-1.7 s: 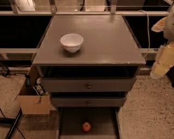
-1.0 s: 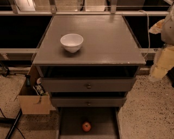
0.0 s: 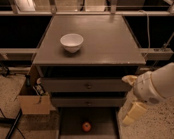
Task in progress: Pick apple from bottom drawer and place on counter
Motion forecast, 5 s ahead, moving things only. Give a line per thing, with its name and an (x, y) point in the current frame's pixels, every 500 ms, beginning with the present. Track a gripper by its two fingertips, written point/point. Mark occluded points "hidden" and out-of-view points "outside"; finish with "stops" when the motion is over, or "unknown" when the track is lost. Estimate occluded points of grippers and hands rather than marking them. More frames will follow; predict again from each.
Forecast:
robot gripper with yellow fingers: (122, 79)/(124, 124) (117, 89)/(116, 132) (114, 97)/(111, 137) (111, 105)/(109, 138) (108, 111)/(107, 138) (104, 115)/(104, 138) (101, 118)/(101, 138) (100, 119)/(98, 138) (99, 119)/(95, 138) (98, 118)/(93, 138) (97, 117)/(92, 138)

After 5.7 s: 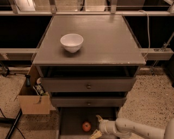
robot gripper with yellow fingers: (96, 116)/(90, 138) (96, 113)/(89, 135) (94, 111)/(88, 133) (92, 110)/(86, 132) (90, 111)/(85, 132) (89, 113)/(85, 135) (89, 114)/(85, 136) (89, 114)/(86, 136) (89, 115)/(86, 137) (88, 118)/(85, 134) (88, 119)/(85, 133)

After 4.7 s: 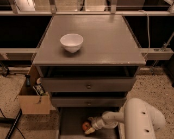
red apple: (86, 127) (86, 126) (86, 126) (86, 126) (87, 127) (89, 130) (94, 132) (102, 133) (107, 133) (111, 132) (112, 132)
robot gripper with yellow fingers: (88, 119)/(85, 133) (88, 119)/(85, 132) (88, 120)/(85, 132) (88, 120)/(85, 131) (88, 121)/(86, 133) (90, 123)/(88, 136) (94, 126)/(92, 138) (102, 126)/(101, 138) (108, 125)/(106, 138) (112, 124)/(110, 138) (113, 124)/(111, 138)

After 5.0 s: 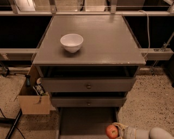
red apple: (112, 132) (113, 123) (116, 109) (119, 97) (121, 90) (123, 85) (126, 77) (130, 61) (133, 45) (129, 35) (125, 35)
robot gripper with yellow fingers: (113, 124)/(111, 138) (114, 114)/(111, 132) (117, 100)/(113, 118) (120, 87)/(116, 106) (122, 80)/(118, 100) (125, 75)/(119, 94) (129, 67)/(122, 86) (133, 51)/(126, 71) (136, 36)/(130, 55) (132, 27)/(125, 44) (128, 27)/(120, 43)

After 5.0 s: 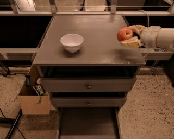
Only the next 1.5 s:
red apple: (125, 35) (121, 40) (118, 44) (118, 44)
robot gripper with yellow fingers: (128, 27)/(120, 43) (124, 33)/(117, 47) (120, 37)/(114, 50) (120, 37)/(114, 50)

